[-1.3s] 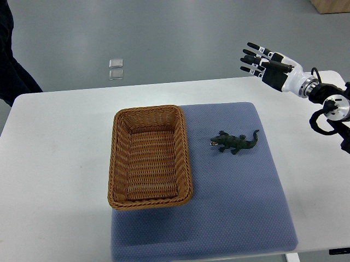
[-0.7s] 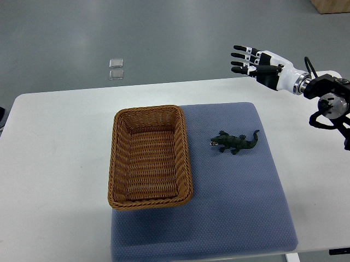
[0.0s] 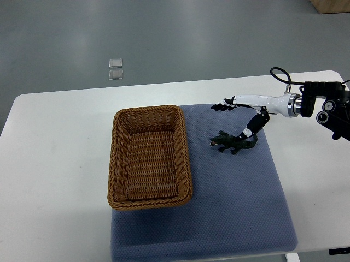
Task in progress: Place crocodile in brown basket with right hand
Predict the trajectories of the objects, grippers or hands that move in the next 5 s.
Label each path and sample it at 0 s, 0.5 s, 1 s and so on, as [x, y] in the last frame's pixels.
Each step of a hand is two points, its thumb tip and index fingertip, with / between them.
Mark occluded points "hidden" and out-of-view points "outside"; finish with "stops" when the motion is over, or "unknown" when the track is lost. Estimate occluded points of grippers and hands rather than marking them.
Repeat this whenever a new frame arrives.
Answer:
dark green toy crocodile: [234, 142] [234, 142] [234, 142] [234, 142] [233, 139] [233, 135] [233, 129] [233, 123] [223, 107] [177, 112] [149, 141]
right five-fingered robot hand: [241, 138]/[213, 108] [238, 145]/[211, 114] [232, 151]/[206, 120] [229, 151]/[206, 122] [228, 148]/[207, 125] [228, 143]/[209, 124] [229, 137]/[210, 120] [229, 131]/[211, 116] [221, 115]/[201, 100] [179, 120]/[155, 105] [151, 149]/[126, 138]

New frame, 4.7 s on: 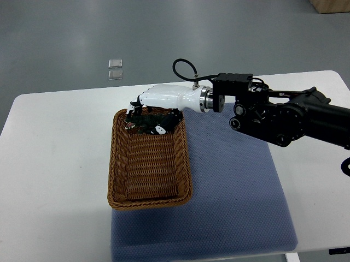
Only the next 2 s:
dark green toy crocodile: [150, 122] [148, 150] [149, 162] stops
right five-fingered robot hand: [153, 131]/[128, 116] [150, 156]/[122, 144] [154, 153]/[116, 125] [172, 116]/[149, 78] [225, 88]/[209, 63]

